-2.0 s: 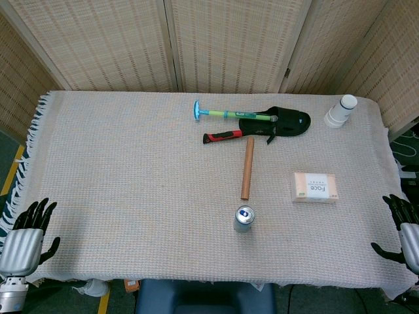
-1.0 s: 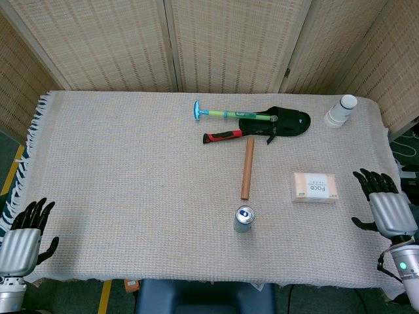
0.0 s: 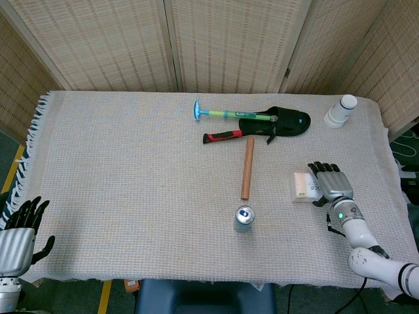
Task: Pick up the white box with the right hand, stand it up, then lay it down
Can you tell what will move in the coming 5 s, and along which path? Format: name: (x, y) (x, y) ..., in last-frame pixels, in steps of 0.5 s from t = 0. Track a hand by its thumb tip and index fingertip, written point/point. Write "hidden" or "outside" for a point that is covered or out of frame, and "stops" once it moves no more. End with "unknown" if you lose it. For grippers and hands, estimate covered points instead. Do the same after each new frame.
white tissue box: (315, 188) (315, 188) (315, 191) (308, 184) (303, 170) (293, 181) (294, 186) (296, 188) (300, 189) stops
right robot hand: (313, 203)/(308, 164) (306, 206)/(300, 169) (306, 206)/(300, 176) (300, 197)/(300, 169) (302, 180)/(312, 150) (294, 191)/(301, 161) (295, 195)/(301, 164) (297, 198)/(300, 163) (303, 200)/(306, 161) (310, 205)/(311, 161) (312, 206)/(311, 159)

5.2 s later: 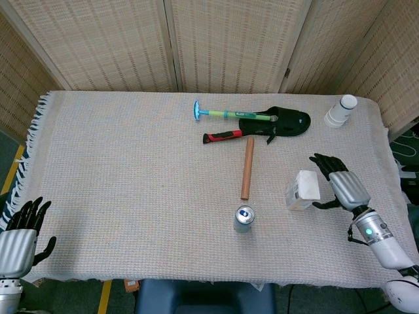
white tissue box: (303, 190) (303, 189) (302, 189) (302, 188) (299, 184) (296, 164) (296, 175) (293, 180) (299, 184) (303, 185) (305, 187)
right robot hand: (312, 203)/(310, 158) (310, 201)/(305, 156) (306, 200)/(300, 159) (304, 199)/(299, 164) (303, 194)/(301, 163) (308, 177)/(317, 145) (309, 187)/(316, 157) (305, 191)/(311, 163) (312, 196)/(314, 169) (314, 198)/(316, 169) (318, 202)/(320, 166)

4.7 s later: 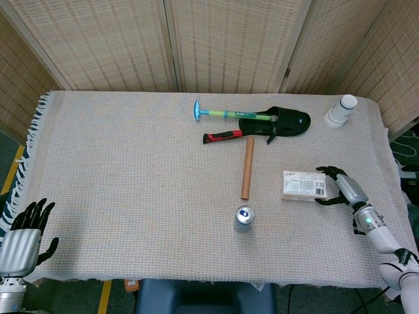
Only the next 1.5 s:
right robot hand: (315, 200)/(316, 169) (320, 204)/(323, 165) (321, 217)/(324, 172) (356, 238)/(364, 192)

